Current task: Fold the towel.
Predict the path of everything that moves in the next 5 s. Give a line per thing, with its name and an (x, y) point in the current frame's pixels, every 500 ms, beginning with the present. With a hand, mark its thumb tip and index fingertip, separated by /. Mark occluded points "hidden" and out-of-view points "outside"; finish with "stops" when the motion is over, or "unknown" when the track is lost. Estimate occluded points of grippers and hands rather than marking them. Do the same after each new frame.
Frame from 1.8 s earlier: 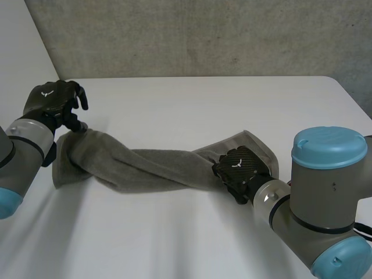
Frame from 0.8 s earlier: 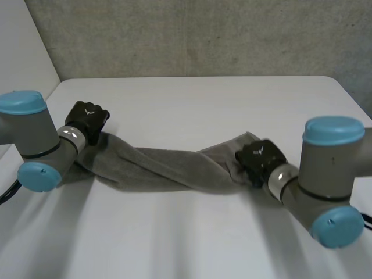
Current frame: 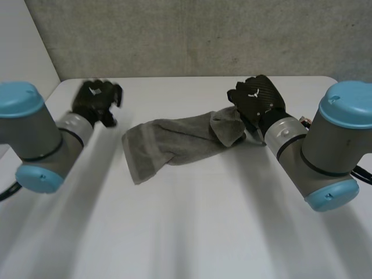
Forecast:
grey towel: (189, 140) (189, 141) (190, 141) (209, 131) (212, 101) (196, 60) (192, 103) (193, 161) (204, 178) (191, 181) (189, 154)
left robot hand: (112, 124)/(119, 105) (133, 166)/(146, 149) (136, 169)/(145, 155) (118, 124)/(124, 111) (95, 72)/(100, 59) (78, 33)/(82, 20) (81, 96)/(87, 83) (89, 176)/(98, 162) (102, 191)/(116, 165) (136, 166)/(155, 119) (144, 147)/(152, 129)
right robot hand: (251, 129)/(236, 110) (256, 141)/(242, 120) (258, 145)/(242, 125) (284, 112)/(270, 92) (304, 71)/(294, 53) (308, 42)/(301, 24) (293, 107)/(283, 90) (278, 185)/(263, 170) (292, 194)/(272, 179) (292, 192)/(274, 178) (289, 160)/(273, 143)

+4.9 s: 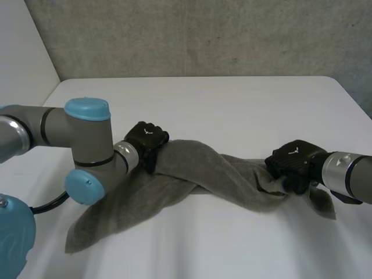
grey towel: (191, 181) (183, 47) (187, 128) (186, 167) (187, 172) (188, 166) (190, 156) (192, 146) (195, 148) (195, 163) (196, 164)
left robot hand: (151, 171)/(160, 152) (119, 51)/(120, 37) (115, 152)/(122, 136) (111, 203)/(130, 166) (128, 202)/(158, 158) (134, 189)/(159, 157) (122, 176)/(138, 151) (110, 162)/(117, 146) (96, 148)/(103, 131) (77, 146)/(84, 127) (80, 150)/(86, 131)
right robot hand: (289, 188)/(273, 174) (289, 48)/(273, 22) (269, 133)/(256, 115) (263, 168)/(249, 154) (263, 169)/(249, 155) (265, 166)/(251, 153) (267, 161)/(254, 148) (269, 156)/(257, 143) (291, 158)/(271, 120) (289, 228)/(256, 195) (284, 244)/(249, 206)

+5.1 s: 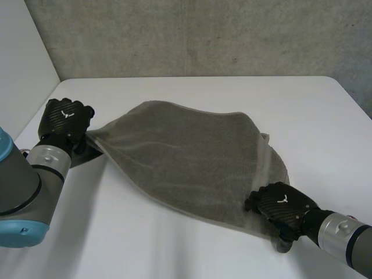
grey towel: (196, 164) (196, 164) (196, 164) (197, 164) (197, 164) (197, 164) (196, 164) (194, 158) (175, 118) (173, 78) (176, 40)
left robot hand: (80, 151)/(87, 131) (81, 152)/(87, 133) (81, 153)/(87, 133) (81, 153)/(88, 133) (81, 153)/(88, 134) (81, 153)/(88, 134) (81, 153)/(88, 134) (80, 153)/(87, 133) (35, 82)/(40, 55) (39, 38)/(43, 20) (58, 5)/(63, 0)
right robot hand: (282, 248)/(248, 208) (283, 234)/(254, 206) (286, 227)/(261, 202) (292, 234)/(262, 201) (298, 235)/(266, 199) (297, 235)/(265, 199) (290, 225)/(264, 196) (286, 207)/(269, 188) (331, 87)/(319, 65) (333, 44)/(323, 22) (320, 26)/(313, 6)

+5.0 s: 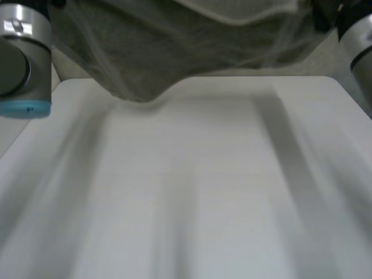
grey towel: (176, 40) (191, 137) (194, 140) (194, 139) (194, 142) (194, 149) (202, 155) (205, 159) (206, 162) (211, 163) (217, 164)
left robot hand: (58, 5)/(63, 0) (106, 170)/(119, 150) (100, 183)/(112, 165) (96, 183)/(107, 164) (77, 165)/(88, 144) (48, 137)/(60, 112) (95, 136)/(103, 118) (107, 146)/(117, 117) (110, 159)/(124, 113) (111, 159)/(125, 105) (111, 152)/(124, 95)
right robot hand: (320, 26)/(313, 6) (288, 161)/(277, 147) (310, 160)/(299, 147) (311, 160)/(300, 146) (325, 149)/(313, 134) (349, 133)/(334, 114) (318, 140)/(306, 124) (313, 161)/(298, 136) (314, 184)/(296, 149) (295, 181)/(276, 145) (262, 161)/(244, 130)

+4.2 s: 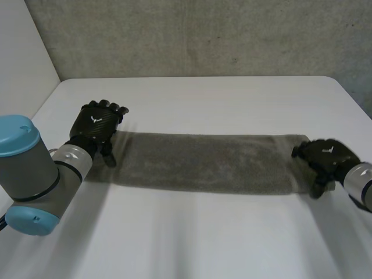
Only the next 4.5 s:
grey towel: (207, 163) (213, 164) (220, 165) (224, 166) (223, 169) (222, 171) (220, 173) (218, 173) (216, 174) (213, 174)
left robot hand: (111, 164)/(126, 111) (111, 156)/(125, 101) (111, 149)/(123, 91) (127, 149)/(142, 90) (169, 161)/(189, 102) (172, 161)/(191, 102) (150, 153)/(162, 94) (151, 159)/(161, 100) (169, 173)/(178, 117) (187, 188)/(195, 134)
right robot hand: (315, 194)/(295, 155) (282, 173)/(263, 139) (249, 153)/(231, 124) (240, 153)/(220, 123) (267, 185)/(243, 142) (265, 187)/(240, 146) (245, 171)/(221, 140) (237, 168)/(214, 137) (237, 175)/(216, 136) (237, 181)/(218, 135)

